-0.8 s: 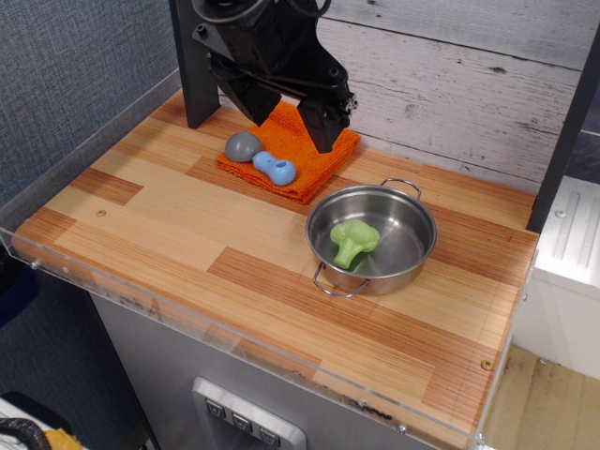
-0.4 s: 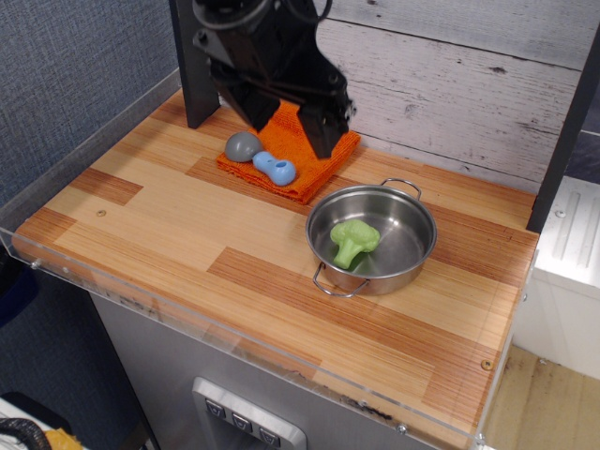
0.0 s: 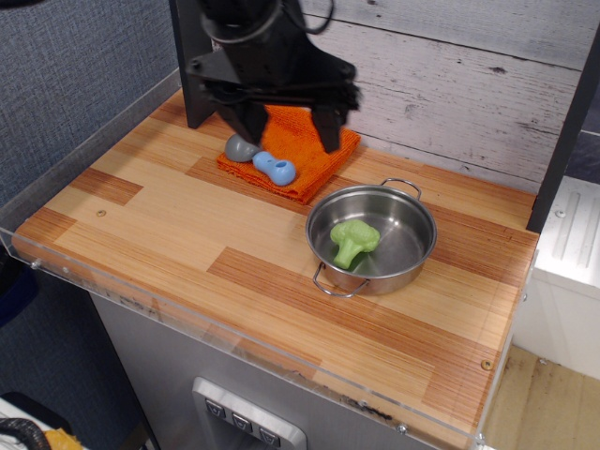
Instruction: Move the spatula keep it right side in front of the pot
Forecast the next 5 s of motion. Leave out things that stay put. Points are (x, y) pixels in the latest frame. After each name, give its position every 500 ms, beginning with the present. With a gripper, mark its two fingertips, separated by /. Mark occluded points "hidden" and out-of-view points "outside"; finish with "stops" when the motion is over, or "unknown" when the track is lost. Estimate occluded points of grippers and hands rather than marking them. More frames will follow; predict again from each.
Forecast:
grey spatula with blue handle: (260, 158) (260, 158) (260, 158) (259, 159) (255, 163) (253, 165) (259, 159) (265, 154) (272, 148) (319, 227) (385, 294)
orange cloth: (289, 152) (289, 152) (289, 152) (288, 153) (283, 156) (278, 159) (277, 159) stops
black robot gripper: (253, 143)/(332, 151) (254, 155)/(323, 150) (255, 168)/(314, 150) (256, 178)/(304, 151) (254, 182)/(286, 163) (255, 184)/(274, 171) (262, 181)/(283, 166) (269, 178)/(293, 161) (276, 175)/(303, 156) (325, 259)/(353, 238) (392, 329)/(417, 308)

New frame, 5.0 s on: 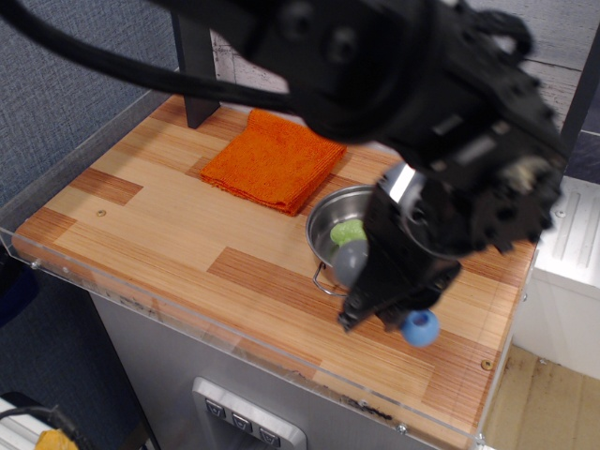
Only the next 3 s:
grey spatula with blue handle: (385, 294) (406, 333) (404, 340) (393, 341) (388, 341) stops
black robot gripper: (392, 329)/(417, 308) (414, 370)/(438, 349) (411, 375)/(434, 355) (387, 382)/(431, 349) (373, 368)/(433, 326) (373, 308)/(444, 259) (368, 251)/(444, 198)

